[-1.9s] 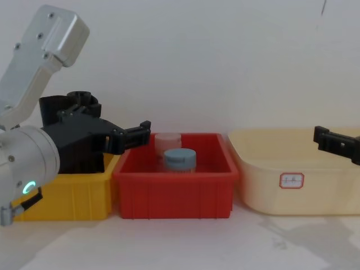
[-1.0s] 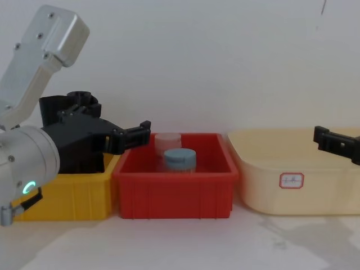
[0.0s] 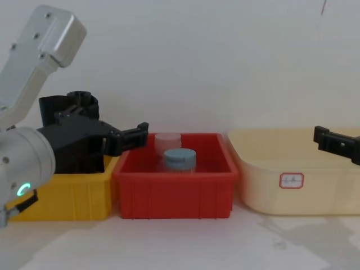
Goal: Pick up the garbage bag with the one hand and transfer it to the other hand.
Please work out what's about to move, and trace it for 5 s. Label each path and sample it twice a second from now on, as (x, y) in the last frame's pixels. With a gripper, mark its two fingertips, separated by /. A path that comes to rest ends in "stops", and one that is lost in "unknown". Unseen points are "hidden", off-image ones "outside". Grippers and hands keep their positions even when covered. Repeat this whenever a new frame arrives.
black garbage bag roll: (63, 148) (63, 148) (63, 148) (63, 148) (63, 148) (63, 148) (58, 146) (55, 146) (56, 146) (71, 122) (89, 91)
robot's left gripper: (101, 109)/(148, 127) (69, 125)/(117, 143) (26, 129)/(75, 142) (20, 118)/(66, 129) (30, 117)/(73, 126) (38, 113)/(80, 122) (36, 118)/(70, 126) (42, 122)/(64, 128) (46, 123)/(63, 128) (55, 101)/(71, 107) (68, 62)/(84, 70)

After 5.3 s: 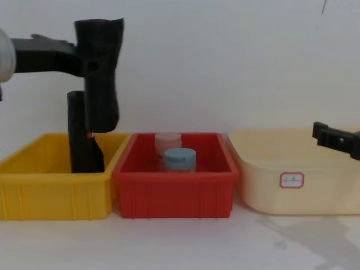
black garbage bag roll: (101, 73) (135, 59) (165, 56) (190, 58) (213, 61) (230, 63) (241, 65) (246, 66) (248, 66) (251, 65) (260, 66)
robot's left gripper: (95, 49)/(110, 57) (132, 33)/(146, 41) (157, 33)/(171, 40) (186, 38)/(200, 44) (207, 39)/(221, 44) (222, 41)/(237, 44) (232, 46)/(247, 48) (238, 45)/(253, 46) (241, 46)/(255, 47) (241, 46)/(258, 47) (232, 45)/(265, 47)
robot's right gripper: (314, 124)/outside (299, 100)/(346, 90) (273, 93)/(316, 82) (255, 93)/(296, 84) (242, 97)/(283, 91) (233, 93)/(274, 88) (230, 88)/(271, 82) (225, 95)/(265, 88) (225, 96)/(256, 92) (228, 96)/(251, 93) (240, 91)/(263, 89)

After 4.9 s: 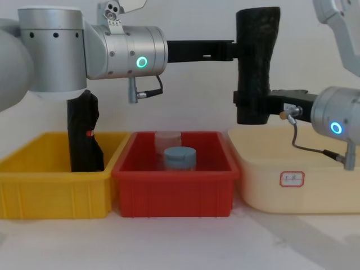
black garbage bag roll: (255, 64) (277, 72) (292, 117) (279, 160) (274, 168) stops
robot's left gripper: (235, 45)/(264, 47) (206, 46)/(243, 49) (162, 41)/(200, 44) (131, 32)/(172, 36) (125, 32)/(166, 37) (132, 70)/(170, 74) (137, 90)/(173, 93) (137, 95)/(174, 99) stops
robot's right gripper: (235, 93)/(257, 90) (257, 97)/(279, 95) (279, 120)/(302, 117) (281, 130)/(321, 126) (281, 130)/(322, 126) (262, 123)/(301, 117) (236, 125)/(274, 119) (209, 137)/(246, 131) (189, 133)/(227, 124) (179, 126)/(217, 114) (168, 135)/(206, 122)

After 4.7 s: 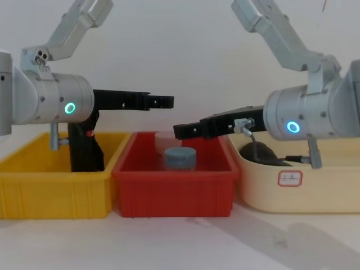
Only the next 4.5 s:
toothpick jar with blue lid: (180, 173) (180, 173) (180, 173) (180, 173) (181, 171) (198, 147) (232, 125) (253, 130) (264, 153) (271, 167)
robot's right gripper: (174, 129)/(212, 116) (166, 140)/(203, 127) (160, 157)/(196, 142) (157, 162)/(191, 147) (162, 155)/(186, 146) (180, 126)/(205, 121) (220, 88)/(245, 88) (237, 94)/(272, 95) (232, 82)/(270, 83) (229, 68)/(268, 71)

